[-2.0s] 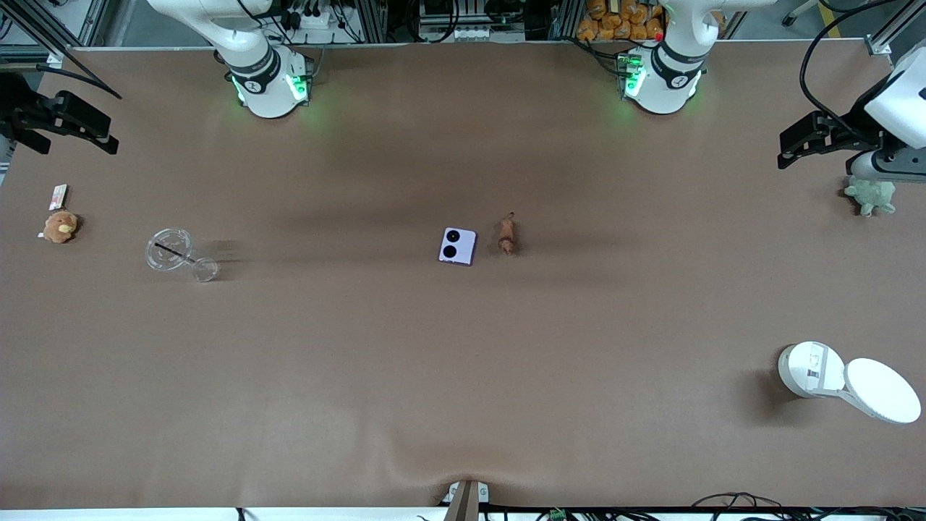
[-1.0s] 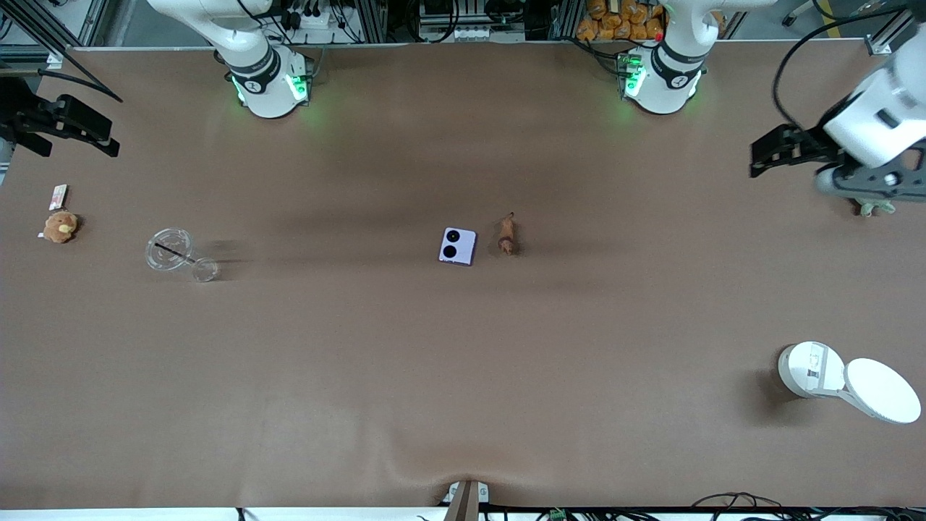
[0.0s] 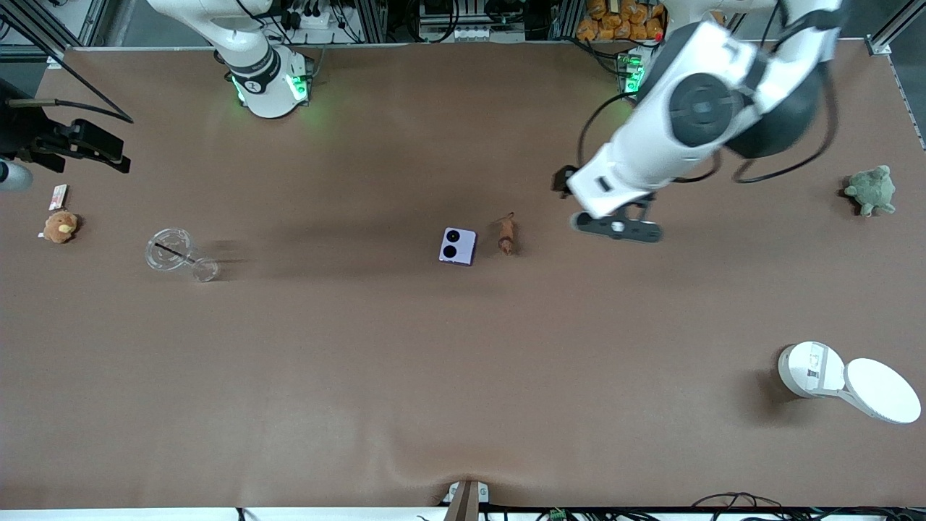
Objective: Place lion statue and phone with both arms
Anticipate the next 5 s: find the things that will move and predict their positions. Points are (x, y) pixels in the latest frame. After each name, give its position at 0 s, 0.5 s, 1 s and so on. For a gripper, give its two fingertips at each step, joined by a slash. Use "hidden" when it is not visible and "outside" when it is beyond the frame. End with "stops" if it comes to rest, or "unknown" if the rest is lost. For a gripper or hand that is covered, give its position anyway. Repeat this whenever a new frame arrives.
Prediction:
brown lion statue: (506, 234) (506, 234) hidden hidden hidden hidden hidden hidden (744, 314) (748, 323) (757, 340)
robot's left gripper: (562, 196)/(611, 204) (517, 208)/(561, 213) (494, 225)/(533, 227) (489, 234)/(526, 236) (490, 233)/(527, 236) (499, 236)/(517, 235) (505, 242)/(519, 241) (569, 278)/(585, 273) (704, 312)/(720, 307) (734, 329)/(751, 330) (745, 341)/(761, 343)
robot's right gripper: (67, 167)/(127, 167) (68, 169)/(128, 169) (81, 181)/(139, 181) (95, 194)/(150, 194) (136, 207)/(190, 203) (169, 216)/(221, 208) (209, 217)/(260, 215) (266, 223)/(314, 221) (353, 239)/(399, 234) (409, 241)/(450, 237) (434, 247)/(472, 245)

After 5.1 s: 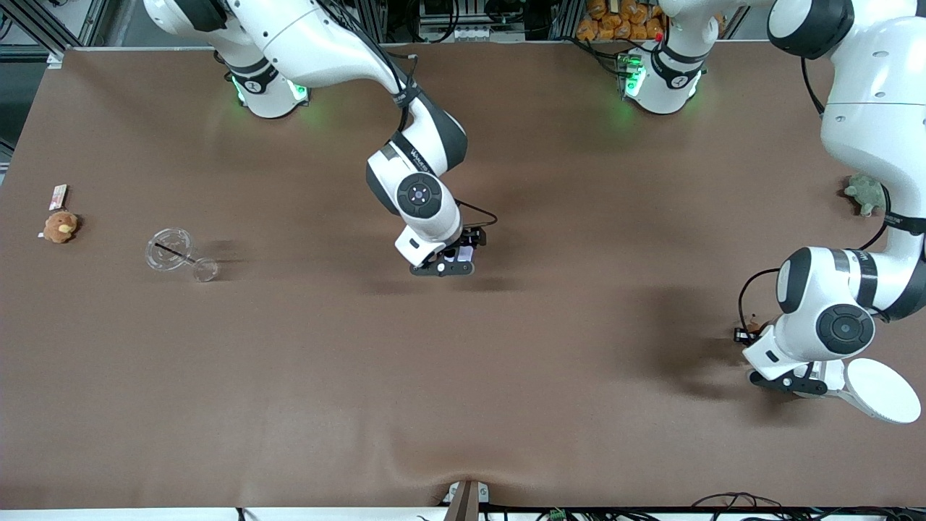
lavender flip phone: (457, 246) (457, 246) (457, 246) (457, 246) (457, 246) (446, 257) (374, 284) (317, 292) (288, 288) (277, 285) (274, 284)
robot's left gripper: (749, 343)/(765, 345) (752, 351)/(769, 353) (742, 354)/(780, 358) (748, 351)/(794, 355) (754, 333)/(805, 334) (746, 299)/(802, 298) (764, 256)/(822, 251) (770, 201)/(832, 200) (788, 169)/(852, 171) (791, 154)/(855, 156) (786, 150)/(847, 154)
robot's right gripper: (435, 246)/(473, 244) (430, 248)/(467, 252) (435, 248)/(470, 252) (439, 248)/(474, 251) (440, 249)/(472, 251) (429, 258)/(460, 261) (350, 290)/(383, 294) (300, 292)/(333, 295) (270, 294)/(302, 294) (260, 289)/(291, 288) (260, 288)/(291, 286)

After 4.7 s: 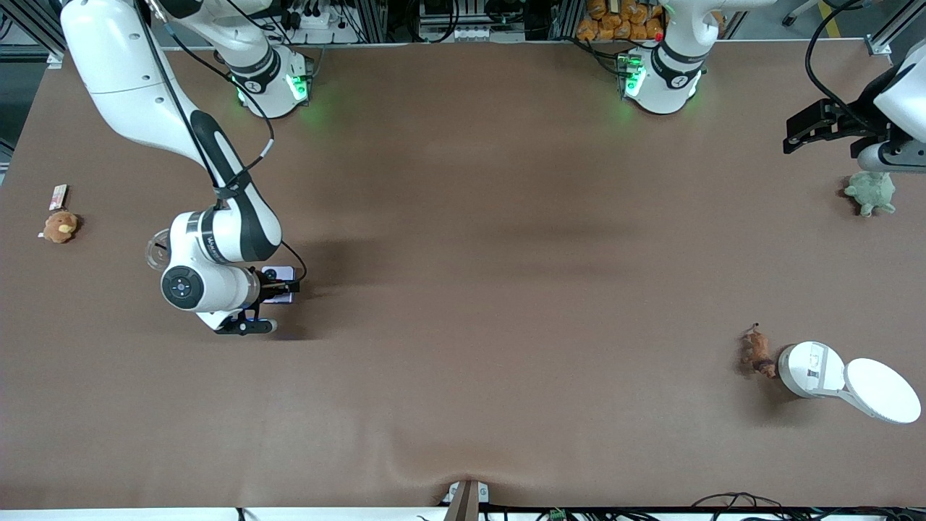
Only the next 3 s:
robot's left gripper: (786, 151)/(848, 154) (789, 153)/(851, 155) (798, 157)/(862, 159) (807, 172)/(872, 173) (809, 179)/(875, 180) stops
robot's right gripper: (261, 288)/(292, 287) (255, 288)/(286, 286) (243, 285)/(279, 283) (182, 307)/(228, 302) (71, 267)/(131, 263) (47, 170)/(107, 175) (65, 143)/(120, 153)

